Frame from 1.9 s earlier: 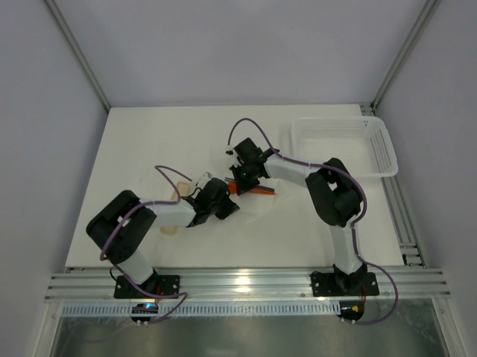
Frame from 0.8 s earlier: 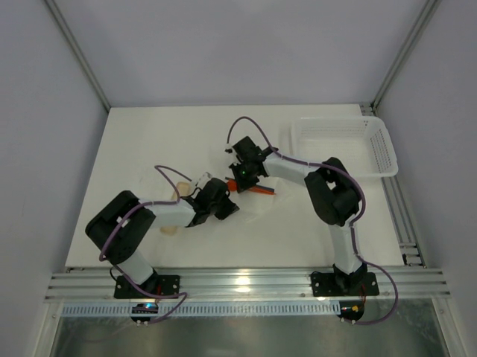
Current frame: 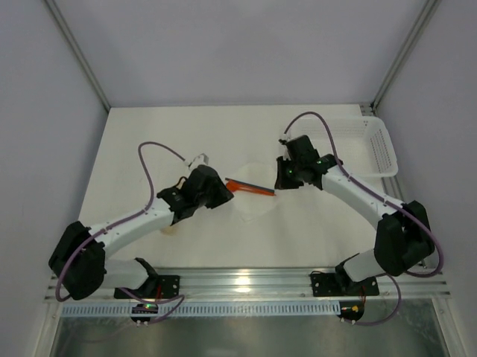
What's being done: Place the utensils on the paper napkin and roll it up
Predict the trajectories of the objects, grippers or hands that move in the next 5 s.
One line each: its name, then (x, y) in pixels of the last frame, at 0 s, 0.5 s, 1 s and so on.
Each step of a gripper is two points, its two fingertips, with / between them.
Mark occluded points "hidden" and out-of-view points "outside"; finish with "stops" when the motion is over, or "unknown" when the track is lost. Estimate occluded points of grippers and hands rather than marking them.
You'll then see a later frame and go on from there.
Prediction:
white paper napkin: (253, 192) (253, 192) (253, 192) (253, 192) (253, 192) (250, 199) (249, 201) (248, 202) stops
orange plastic spoon: (249, 190) (249, 190) (249, 190) (249, 190) (249, 191) (244, 196) (243, 199) stops
orange plastic fork: (250, 188) (250, 188) (250, 188) (250, 188) (249, 189) (245, 195) (244, 197) stops
dark blue plastic knife: (250, 185) (250, 185) (250, 185) (250, 185) (249, 186) (245, 192) (244, 194) stops
robot's left gripper: (228, 197)/(232, 195) (245, 188)/(246, 188) (247, 198)/(247, 198) (243, 207)/(243, 207) (241, 209)/(241, 209) (236, 215)/(236, 215) (236, 219)/(236, 219) stops
robot's right gripper: (276, 187)/(277, 187) (285, 199)/(294, 201) (286, 198)/(295, 201) (286, 195)/(292, 197) (285, 191)/(293, 193) (283, 201)/(292, 203) (278, 201)/(286, 203) (270, 201)/(277, 203) (263, 199)/(271, 201) (260, 199)/(268, 200) (259, 199)/(267, 201)

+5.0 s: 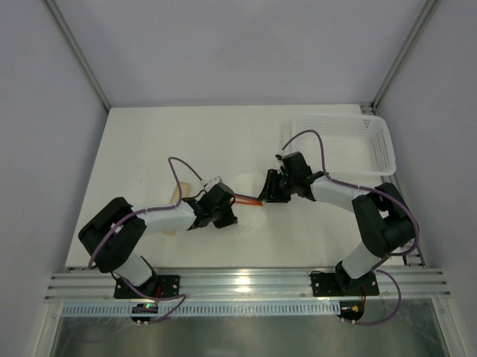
robot's right gripper: (259, 199)/(266, 201) (258, 200)/(265, 202) (255, 199)/(262, 201) (254, 198)/(261, 200) (256, 196)/(259, 197) (259, 201)/(259, 201) (257, 194)/(261, 196) (262, 193)/(265, 195) (267, 195)/(267, 195) (259, 199)/(259, 199) (257, 204)/(257, 204)

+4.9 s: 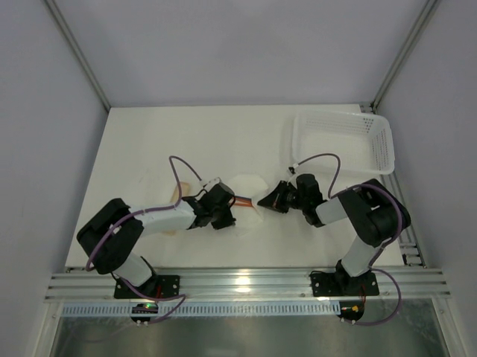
robot's left gripper: (234, 223)/(234, 223) (235, 220)/(236, 219) (251, 202)/(253, 201) stops
robot's right gripper: (258, 202)/(258, 202) (256, 203)/(256, 203) (255, 203)/(255, 203) (255, 203)/(255, 203) (255, 203)/(255, 203) (257, 199)/(257, 199) (258, 211)/(258, 211) (259, 210)/(259, 210) (259, 213)/(259, 213) (258, 215)/(258, 215) (259, 206)/(259, 206)

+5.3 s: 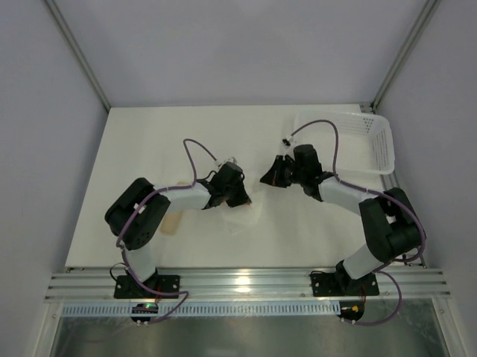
robot's right gripper: (262, 180)/(262, 180) (266, 164)/(272, 164) (259, 172)/(267, 172) (257, 175)/(265, 175) (254, 179)/(261, 179) (256, 183)/(264, 183) (256, 184)/(262, 184) (256, 184)/(258, 184) (254, 190)/(256, 190) (255, 189)/(260, 189) (256, 189)/(264, 188)

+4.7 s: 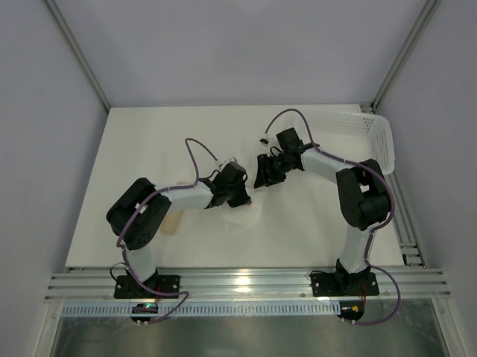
robot's right gripper: (255, 187)/(262, 186) (259, 192)/(266, 191) (262, 191)/(269, 190) (263, 185)/(270, 184) (266, 197)/(269, 198) (264, 175)/(273, 176) (258, 175)/(268, 175) (256, 178)/(265, 177) (255, 183)/(264, 181) (252, 183)/(258, 182) (251, 184)/(257, 183)

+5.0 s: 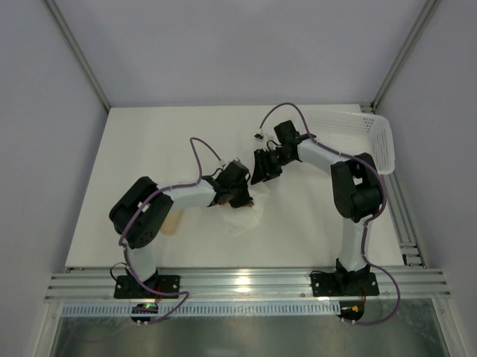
robot's left gripper: (253, 203)/(253, 203) (253, 203)/(253, 203) (253, 203)/(253, 203) (253, 203)/(253, 203) (252, 203)/(252, 203) (252, 203)/(253, 203) (247, 200)/(248, 200) (242, 182)/(243, 181) (235, 172)/(235, 172) (248, 193)/(248, 193) (259, 197)/(259, 197)
robot's right gripper: (252, 184)/(257, 183) (252, 190)/(258, 189) (253, 195)/(258, 195) (254, 196)/(259, 197) stops

